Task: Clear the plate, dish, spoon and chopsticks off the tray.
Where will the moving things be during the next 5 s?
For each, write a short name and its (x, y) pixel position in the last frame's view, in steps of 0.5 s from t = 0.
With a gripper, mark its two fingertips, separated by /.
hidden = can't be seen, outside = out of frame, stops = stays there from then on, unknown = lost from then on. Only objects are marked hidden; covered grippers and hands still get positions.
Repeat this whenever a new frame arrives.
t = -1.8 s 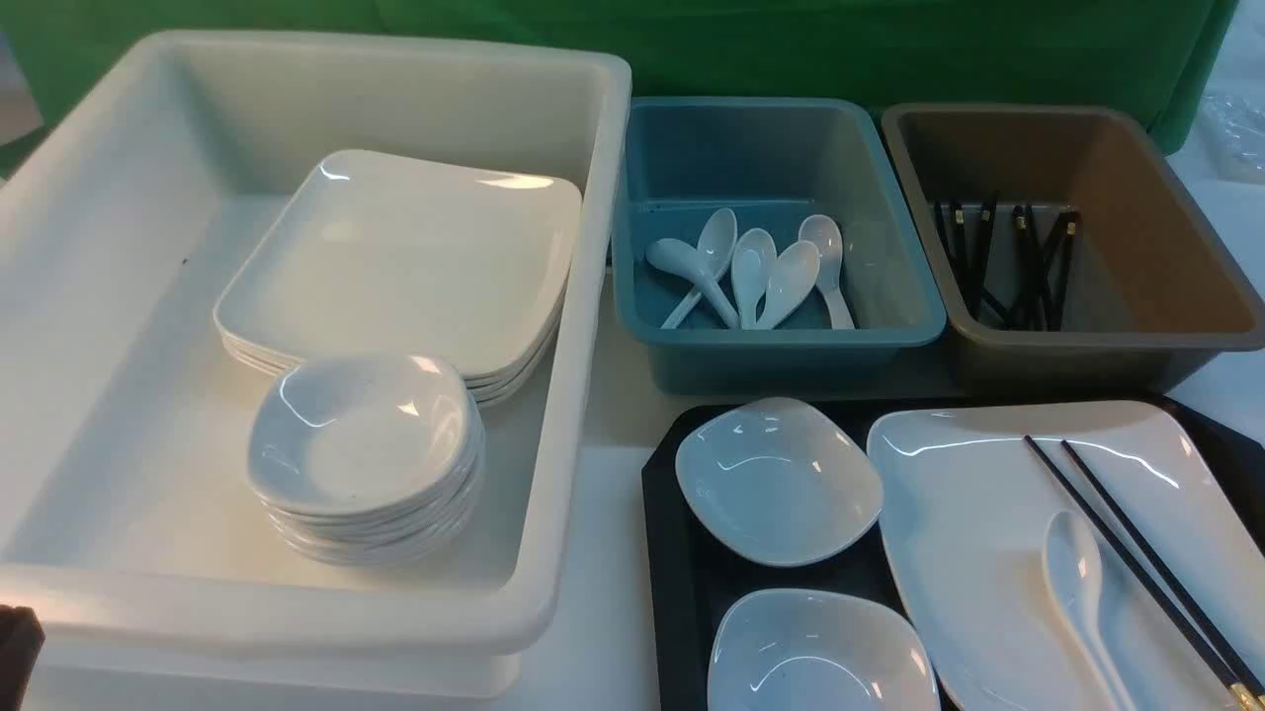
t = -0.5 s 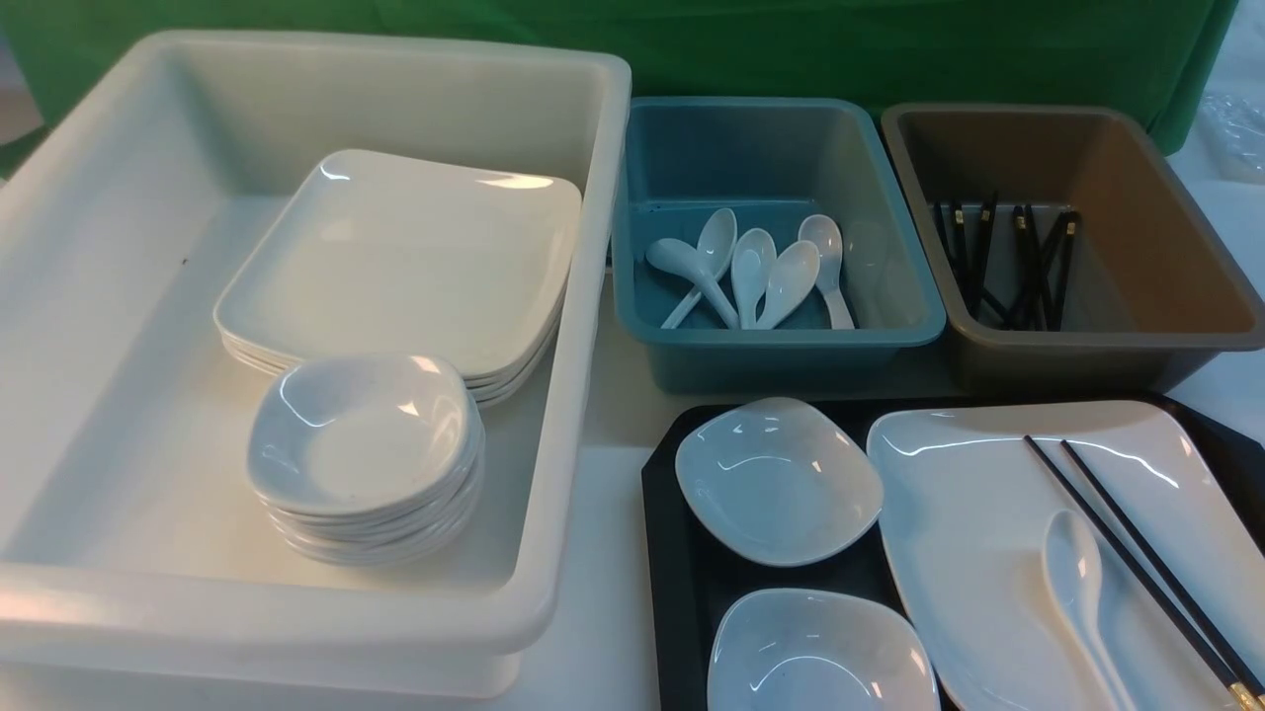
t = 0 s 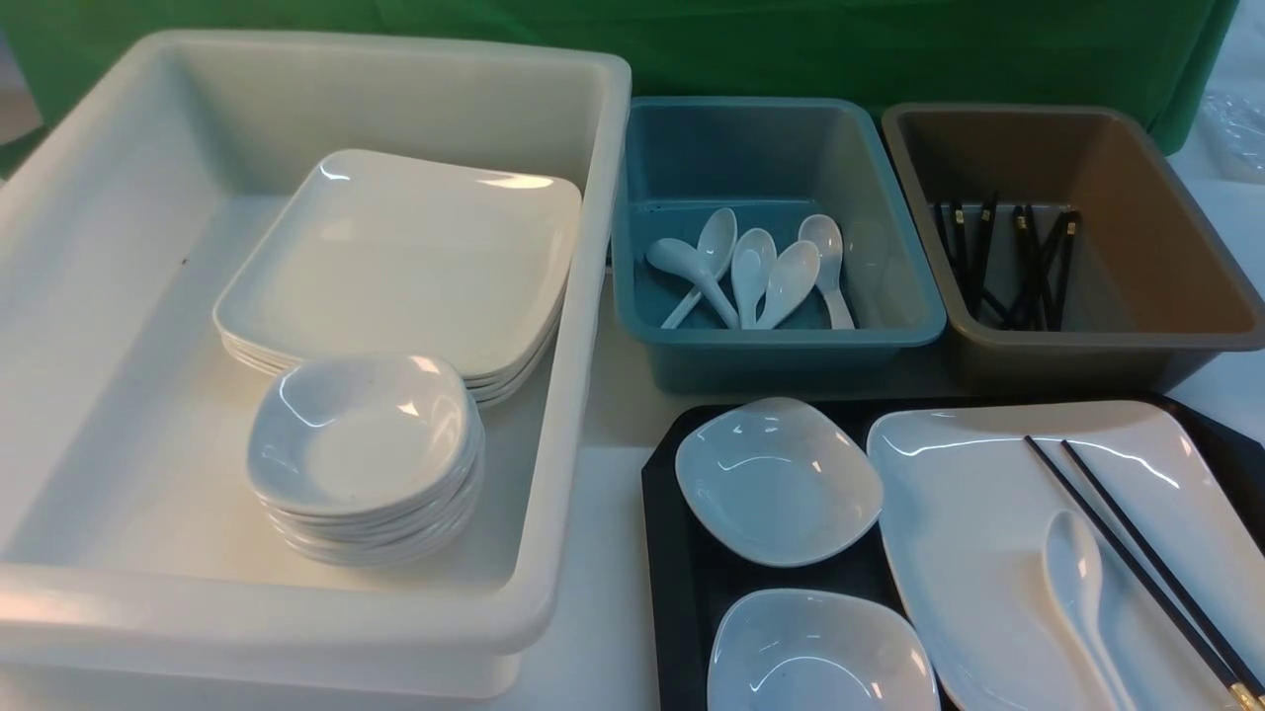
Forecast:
black chopstick: (1142, 575) (1142, 575) (1142, 575) (1142, 575) (1142, 575) (1142, 575) (1171, 557) (1211, 265) (1139, 134) (1019, 243) (1002, 273)
black chopstick: (1170, 575) (1170, 575) (1170, 575) (1170, 575) (1170, 575) (1165, 575) (1180, 557) (1220, 272) (1149, 141) (1061, 243) (1052, 269)
robot's left gripper: outside outside (170, 441)/(171, 441) (434, 497)/(434, 497) (711, 520)/(712, 520) (856, 392)/(857, 393) (859, 388)/(859, 388) (877, 200)/(877, 201) (874, 128)/(875, 128) (860, 278)/(861, 278) (818, 358)/(819, 358)
robot's right gripper: outside outside outside outside (1149, 523)/(1237, 520) (1118, 547)/(1199, 537) (1155, 552)/(1176, 550) (1226, 222)/(1251, 222) (1170, 10)/(1192, 12) (1070, 104)/(1125, 111) (1185, 256)/(1195, 256)

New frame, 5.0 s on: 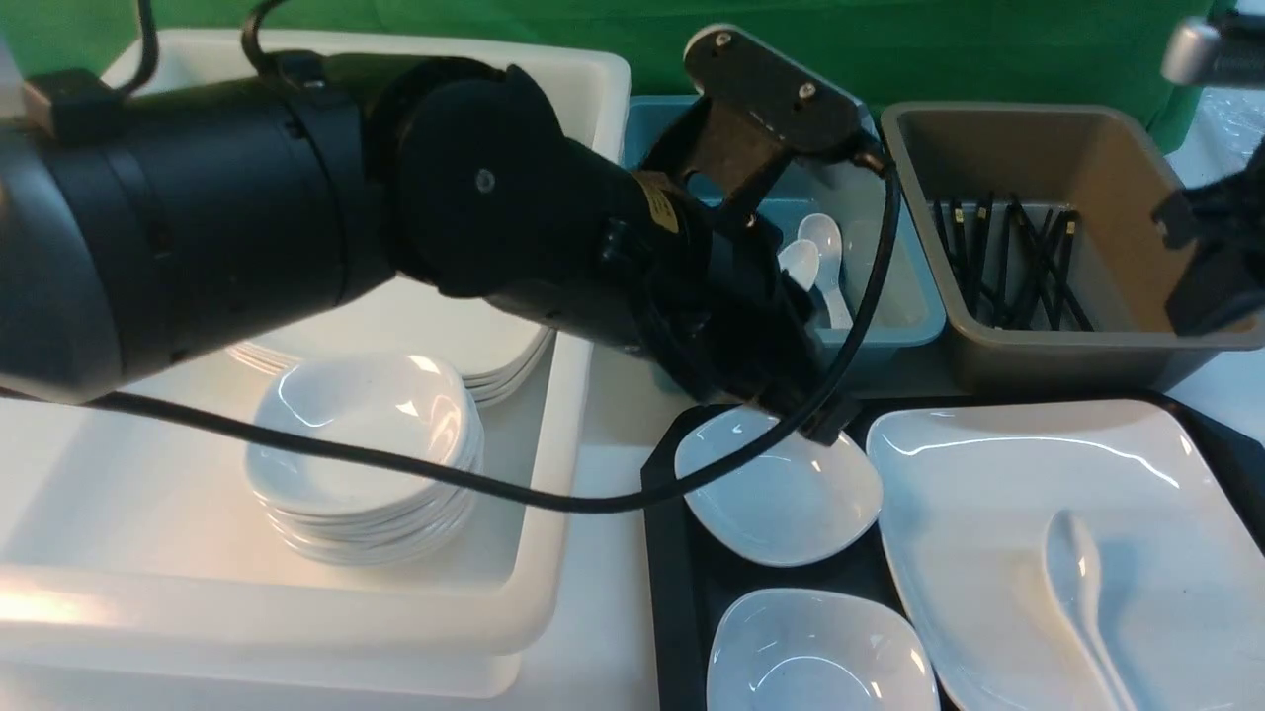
white soup spoon: (1085, 604) (1085, 604) (1101, 587) (1043, 393) (855, 161) (765, 241) hidden (767, 269) (767, 269) hidden hidden
small white dish: (822, 679) (822, 679) (822, 679) (822, 679) (822, 679) (822, 679) (822, 679) (822, 679) (823, 682) (829, 651) (761, 418)
robot's left gripper: (818, 358)/(819, 358) (843, 519)/(843, 519) (864, 586)/(864, 586) (846, 373)/(846, 373) (599, 135)/(600, 136) (629, 251)/(629, 251) (810, 536)/(810, 537) (738, 596)/(772, 632) (742, 627)/(786, 671) (776, 630)/(786, 638) (761, 351)/(766, 353)
robot's right gripper: (1185, 256)/(1195, 256) (1075, 600)/(1150, 594) (1062, 614)/(1116, 608) (1070, 336)/(1093, 335) (815, 72)/(835, 72) (838, 105)/(881, 99) (1199, 23)/(1204, 22) outside outside outside outside

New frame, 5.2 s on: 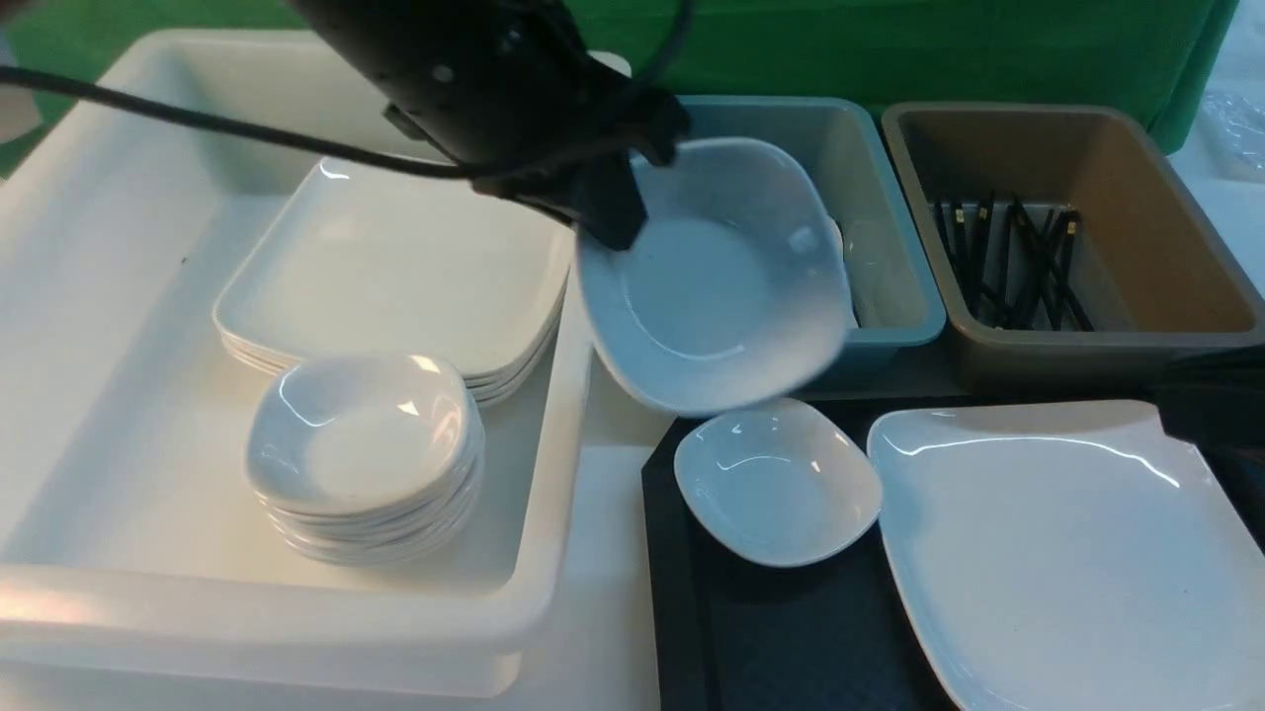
small white dish: (714, 277) (413, 194) (316, 379) (354, 414) stops
small white dish: (779, 482) (779, 482) (779, 482) (779, 482) (779, 482) (779, 482) (779, 482) (772, 457) (637, 409) (470, 357) (337, 324)
robot's left gripper: (629, 224)/(634, 225) (304, 193)/(308, 191) (226, 406)/(230, 403) (206, 462)/(254, 430) (300, 290)/(311, 288) (823, 450)/(830, 457) (803, 522)/(846, 596) (810, 544)/(828, 572) (828, 433)/(830, 436) (565, 142)/(568, 146) (412, 396)/(415, 400)
robot's right gripper: (1263, 256)/outside (999, 177)/(1002, 173) (680, 182)/(683, 178) (629, 159)/(632, 155) (911, 111)/(915, 108) outside outside outside outside (1219, 130)/(1221, 130) (775, 101)/(778, 100)

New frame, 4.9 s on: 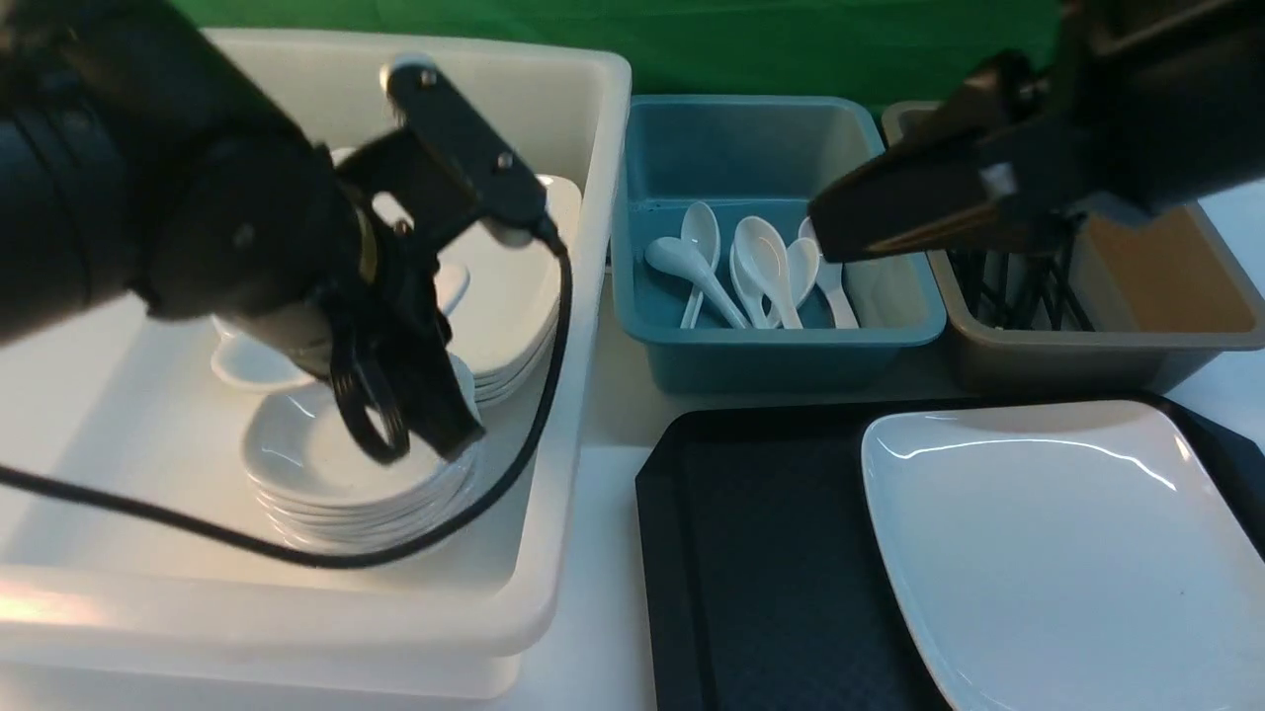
small white dish: (336, 316) (343, 355) (351, 395) (354, 411) (354, 411) hidden hidden (354, 411) stops
white square plate: (1081, 567) (1081, 567) (1081, 567) (1081, 567) (1081, 567) (1081, 567) (1083, 568) (1086, 574) (1037, 507) (974, 403) (714, 142)
robot's left gripper: (407, 355)/(410, 359) (426, 442)/(431, 447) (406, 405)/(466, 452) (701, 321)/(704, 322) (879, 423)/(912, 435) (860, 444)/(934, 468) (886, 453)/(946, 468) (909, 450)/(934, 456) (931, 347)/(937, 350) (891, 184)/(897, 186) outside
robot's right gripper: (842, 89)/(845, 89) (732, 81)/(735, 80) (809, 52)/(813, 51) outside outside outside outside outside outside outside (1163, 29)/(1168, 28)

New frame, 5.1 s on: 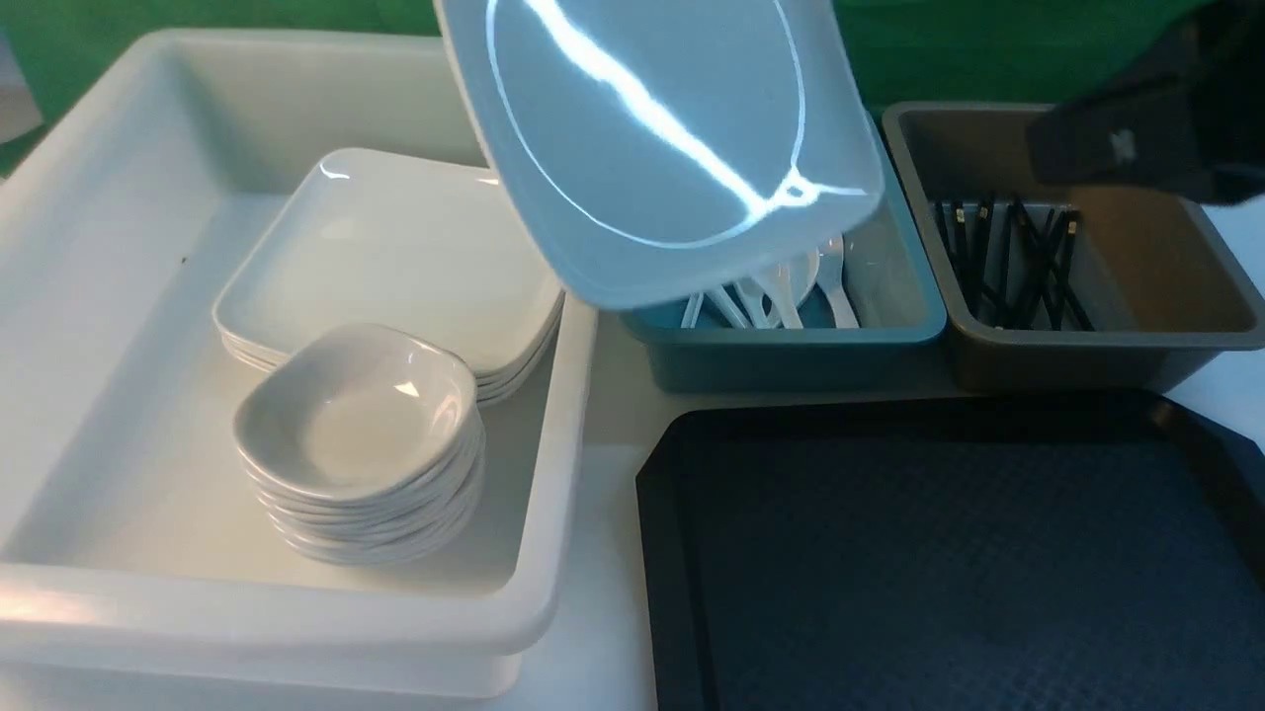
white square plate: (652, 89) (346, 49) (373, 125) (400, 200) (404, 240) (403, 259) stops
robot's left gripper: outside outside (148, 143)/(151, 140) (228, 225)/(231, 222) (220, 276)/(263, 245) (146, 154)/(187, 141) (355, 167)/(355, 167) (204, 516)/(205, 516) (174, 572)/(175, 572) (136, 562)/(136, 562) (33, 514)/(34, 515)
robot's right gripper: outside outside outside (543, 5)/(547, 4) (551, 34)/(555, 33) (598, 10)/(603, 8) outside outside outside outside outside

